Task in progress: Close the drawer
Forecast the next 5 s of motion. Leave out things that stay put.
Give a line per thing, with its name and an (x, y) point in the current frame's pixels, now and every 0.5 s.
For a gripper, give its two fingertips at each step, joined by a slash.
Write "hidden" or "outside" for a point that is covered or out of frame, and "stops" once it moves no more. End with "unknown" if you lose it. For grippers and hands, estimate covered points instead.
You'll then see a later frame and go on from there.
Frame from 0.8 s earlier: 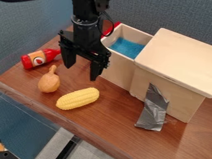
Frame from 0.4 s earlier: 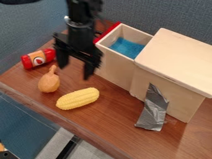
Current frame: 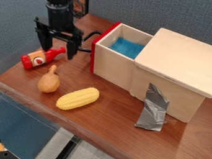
wooden drawer with red front and black handle: (125, 55) (125, 55) (125, 55) (125, 55) (125, 55) (127, 56) (133, 59) (142, 64) (155, 70) (164, 74) (167, 76)
black robot gripper: (46, 51)/(70, 59) (49, 37)/(70, 43) (53, 30)/(71, 35) (58, 35)/(76, 40) (64, 39)/(80, 44) (67, 43)/(82, 48) (71, 47)/(86, 52) (77, 50)/(92, 56) (87, 55)/(102, 62) (94, 58)/(109, 65) (96, 59)/(111, 66)

